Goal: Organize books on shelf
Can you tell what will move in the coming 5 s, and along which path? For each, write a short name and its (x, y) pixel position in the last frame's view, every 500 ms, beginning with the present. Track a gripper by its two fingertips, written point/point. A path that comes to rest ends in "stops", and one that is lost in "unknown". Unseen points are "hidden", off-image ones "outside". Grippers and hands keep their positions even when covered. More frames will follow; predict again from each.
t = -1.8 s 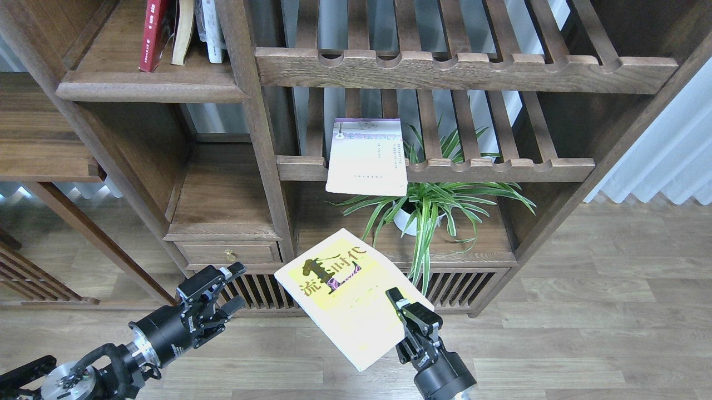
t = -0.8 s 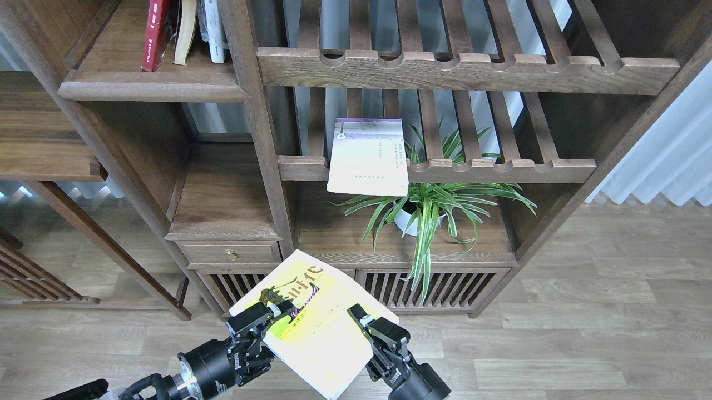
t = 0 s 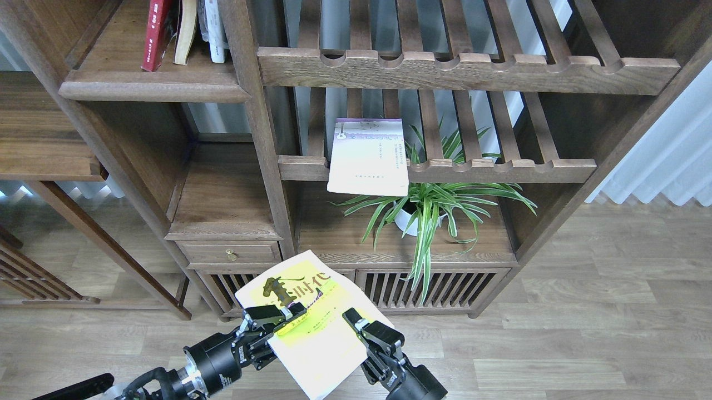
yellow book: (313, 323) (222, 304) (132, 285) (21, 230) (29, 132) (57, 32) (90, 10) (129, 4) (147, 20) (151, 19) (136, 30)
robot's left gripper: (305, 316)/(306, 317) (185, 313)/(186, 314) (108, 275)/(108, 277) outside outside outside outside outside outside outside outside
robot's right gripper: (373, 302)/(331, 329) (410, 285)/(368, 305) (419, 279)/(377, 298) (420, 266)/(377, 285) (427, 261)/(384, 279) (428, 260)/(385, 278) (435, 257)/(392, 274) stops

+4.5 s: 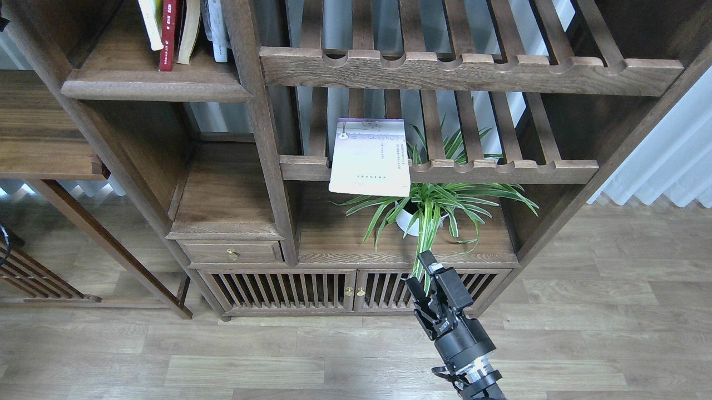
yellow book: (151, 19) (136, 30) (128, 36) stops
robot's left gripper: outside outside outside outside outside/(107, 49) (76, 108)/(117, 151) (65, 199)/(101, 236) (78, 235)/(112, 270) (67, 222)/(104, 256) (55, 208)/(95, 241) (46, 200)/(89, 233)
robot's right gripper: (435, 256)/(392, 273) (435, 256)/(392, 273) (436, 254)/(392, 270) (430, 255)/(386, 273) (411, 249)/(369, 269) (397, 252)/(356, 274) (391, 250)/(351, 272) (377, 223)/(337, 248) (379, 202)/(339, 226) (384, 191)/(345, 215) (391, 176)/(352, 198)

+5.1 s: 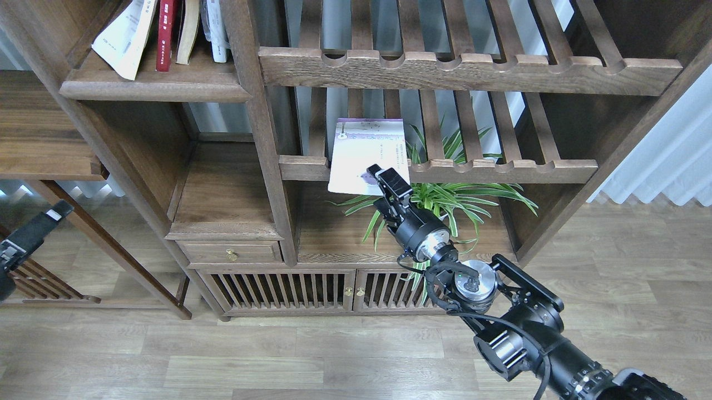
white and lavender book: (369, 157) (369, 157) (369, 156) (362, 156) (337, 204) (311, 261) (289, 279) (284, 288) stops
robot's left gripper: (44, 198)/(87, 231) (41, 194)/(84, 227) (33, 186)/(78, 220) (19, 182)/(67, 216) (42, 216)/(87, 246) (77, 280)/(122, 308) (137, 268)/(177, 295) (190, 278)/(222, 312) (208, 274)/(240, 309) (241, 267)/(272, 300) (272, 280)/(290, 302)
robot's right gripper: (393, 175)/(354, 197) (382, 178)/(353, 195) (381, 173)/(364, 182) (362, 173)/(359, 175) (339, 222)/(336, 223) (316, 289)/(313, 291) (297, 301)/(294, 305) (293, 302)/(290, 306) (303, 305)/(299, 309) stops

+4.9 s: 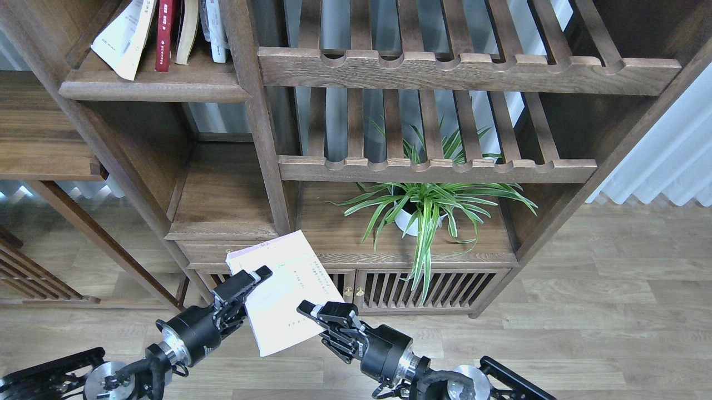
white and lavender book: (285, 292) (294, 294) (291, 288) (207, 297) (156, 284) (106, 271) (85, 252) (65, 231) (23, 188) (24, 119) (23, 33)
robot's left gripper: (266, 277)/(289, 302) (292, 287)/(294, 289) (276, 281)/(277, 282) (186, 290)/(187, 290) (129, 280)/(130, 281) (103, 259)/(104, 260) (65, 241)/(65, 242) (102, 208)/(102, 209) outside outside outside
robot's right gripper: (300, 308)/(297, 312) (301, 309)/(297, 313) (330, 272)/(298, 309) (372, 240)/(337, 267) (379, 233)/(342, 259) (395, 217)/(356, 240) (395, 215)/(356, 238) (395, 213)/(356, 237) (392, 210)/(353, 234) stops

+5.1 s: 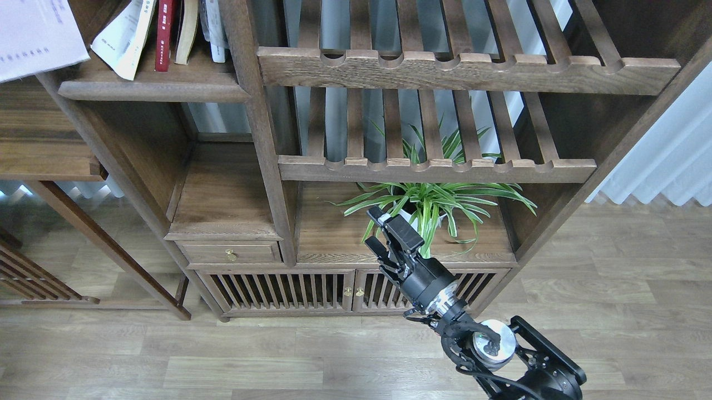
white and lavender book: (22, 17) (47, 2) (56, 6) hidden hidden hidden hidden hidden hidden hidden (121, 5)

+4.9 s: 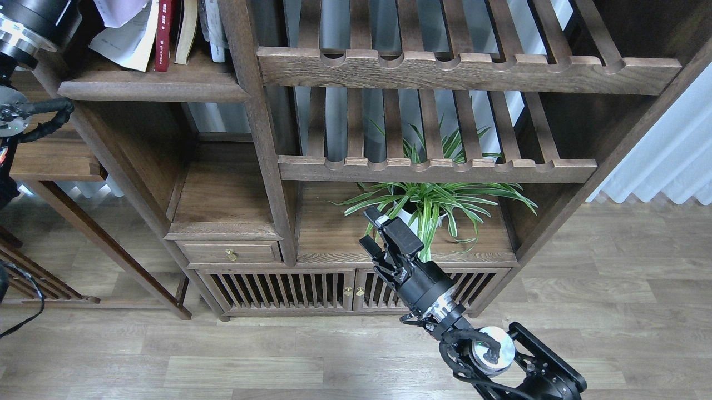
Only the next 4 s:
white and lavender book: (119, 4) (129, 9) (129, 4) (135, 4) (131, 9) (125, 17) (121, 21) (115, 24) (111, 23)

